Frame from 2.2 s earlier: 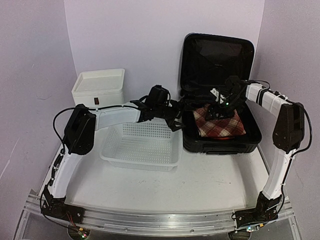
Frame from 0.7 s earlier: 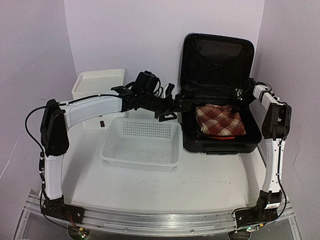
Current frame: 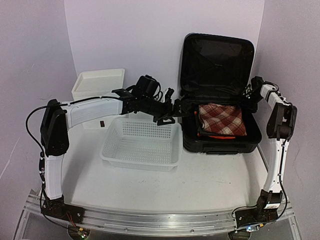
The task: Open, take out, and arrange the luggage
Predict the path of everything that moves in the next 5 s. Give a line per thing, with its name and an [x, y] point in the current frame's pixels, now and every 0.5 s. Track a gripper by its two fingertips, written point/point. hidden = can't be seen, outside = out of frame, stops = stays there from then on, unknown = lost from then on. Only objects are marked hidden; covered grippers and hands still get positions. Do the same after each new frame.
red plaid cloth: [222, 120] [222, 120] [222, 120] [222, 120] [222, 120] [222, 120] [223, 120] [223, 120] [223, 119] [222, 123] [220, 126]
robot's left gripper: [175, 121]/[188, 114] [167, 119]/[181, 114] [160, 121]/[174, 115] [159, 121]/[172, 114] [159, 120]/[172, 114] [159, 120]/[172, 114] [159, 121]/[172, 112] [168, 129]/[178, 110] [186, 133]/[192, 112] [196, 133]/[200, 113] [200, 133]/[203, 115]
robot's right gripper: [237, 109]/[246, 112] [223, 114]/[231, 104] [210, 133]/[209, 121] [207, 134]/[206, 122] [205, 131]/[205, 123] [208, 126]/[209, 118] [208, 126]/[208, 121] [209, 121]/[209, 120] [212, 118]/[212, 118] [210, 121]/[210, 121] [206, 126]/[206, 125]

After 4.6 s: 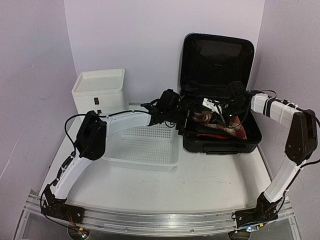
red plaid cloth: [222, 124] [220, 127] [219, 130] [211, 131] [200, 134] [188, 137] [185, 137] [182, 137] [177, 136] [156, 137] [147, 141]
robot's left gripper: [197, 134]/[201, 114] [200, 133]/[203, 115] [196, 129]/[198, 123] [196, 124]/[197, 123] [187, 124]/[188, 123] [174, 127]/[175, 127] [173, 126]/[174, 125] [171, 127]/[172, 126] [163, 124]/[164, 123] [138, 125]/[139, 124] [128, 130]/[128, 129]
robot's right gripper: [210, 122]/[210, 121] [205, 125]/[206, 124] [204, 129]/[205, 128] [207, 136]/[219, 126] [215, 119]/[229, 127] [207, 125]/[219, 135] [199, 126]/[208, 138] [200, 132]/[201, 134] [194, 123]/[194, 124] [175, 125]/[175, 126] [163, 134]/[164, 134]

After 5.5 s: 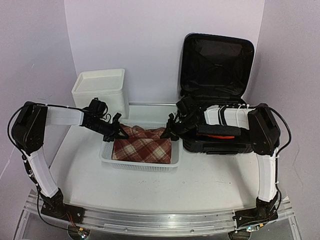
red plaid cloth: [142, 146] [142, 146] [146, 148] [149, 148] stops
white perforated basket: [141, 146] [141, 146] [143, 146] [146, 146] stops
robot's left gripper: [127, 138]/[128, 137] [124, 139]/[128, 137] [115, 135]/[123, 135] [120, 126]/[128, 126] [137, 135]/[143, 135] [141, 142]/[146, 142] [130, 136]/[142, 137] [118, 99]/[134, 95] [117, 102]/[131, 97] stops
robot's right gripper: [162, 138]/[163, 139] [163, 139]/[164, 140] [162, 138]/[173, 138] [168, 141]/[178, 139] [171, 150]/[173, 150] [168, 146]/[177, 143] [193, 128]/[208, 125] [202, 134]/[209, 120] [206, 135]/[208, 123] [203, 133]/[206, 121] [203, 131]/[205, 126]

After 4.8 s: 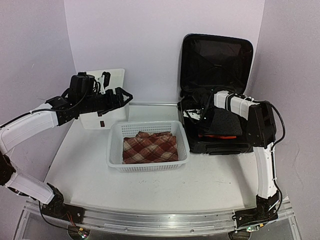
dark grey dotted cloth: [219, 122] [220, 122] [220, 122] [220, 122] [220, 123] [218, 125] [213, 128] [212, 130] [211, 132] [206, 133] [188, 130]
robot's left gripper: [117, 103]/[131, 97] [120, 107]/[134, 101] [132, 114]/[143, 105] [165, 120]/[173, 105] [187, 129]/[194, 113] [193, 134]/[200, 116] [195, 135]/[201, 116] [194, 135]/[201, 120] [193, 134]/[198, 126] [194, 129]/[195, 128] [182, 120]/[183, 119]
robot's right gripper: [203, 132]/[206, 122] [204, 129]/[205, 128] [208, 123]/[209, 122] [209, 124]/[209, 123] [210, 125]/[210, 124] [209, 126]/[209, 125] [205, 127]/[205, 127] [203, 130]/[203, 129] [201, 136]/[201, 135] [198, 141]/[202, 135] [205, 112]/[219, 113]

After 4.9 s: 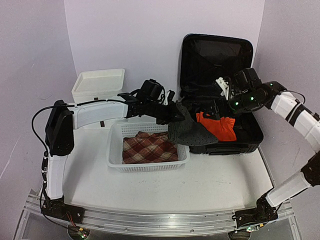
dark grey dotted cloth: [189, 129] [181, 133] [176, 131] [175, 130] [168, 133] [154, 140] [148, 145] [148, 147] stops
robot's left gripper: [183, 120]/[184, 119] [173, 122]/[174, 121] [168, 119]/[169, 119] [167, 119]/[167, 118] [160, 124]/[161, 123] [143, 134]/[144, 133] [136, 138]/[137, 137] [133, 142]/[136, 140] [125, 140]/[132, 137] [121, 130]/[130, 129] [136, 148]/[143, 148]
robot's right gripper: [204, 116]/[219, 114] [193, 119]/[204, 130] [191, 120]/[201, 133] [187, 119]/[192, 128] [185, 124]/[186, 125] [170, 129]/[171, 130] [166, 135]/[167, 135] [166, 138]/[167, 138] [165, 140]/[167, 141] [167, 137]/[177, 137] [161, 150]/[171, 150]

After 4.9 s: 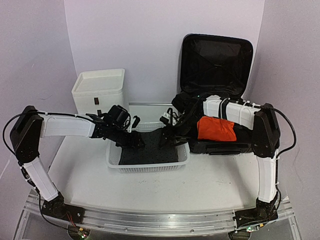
robot's left gripper: [137, 145]/[144, 145] [134, 142]/[143, 143] [135, 124]/[145, 125] [133, 123]/[143, 124] [133, 124]/[143, 124] [133, 124]/[143, 124] [134, 125]/[144, 125] stops
robot's right gripper: [161, 146]/[171, 147] [174, 133]/[189, 133] [222, 114]/[235, 123] [224, 117]/[235, 123] [228, 118]/[230, 119] [231, 115]/[232, 116] [232, 111]/[246, 112] [203, 121]/[210, 112] [199, 135]/[203, 124] [200, 136]/[204, 123] [199, 132]/[203, 121]

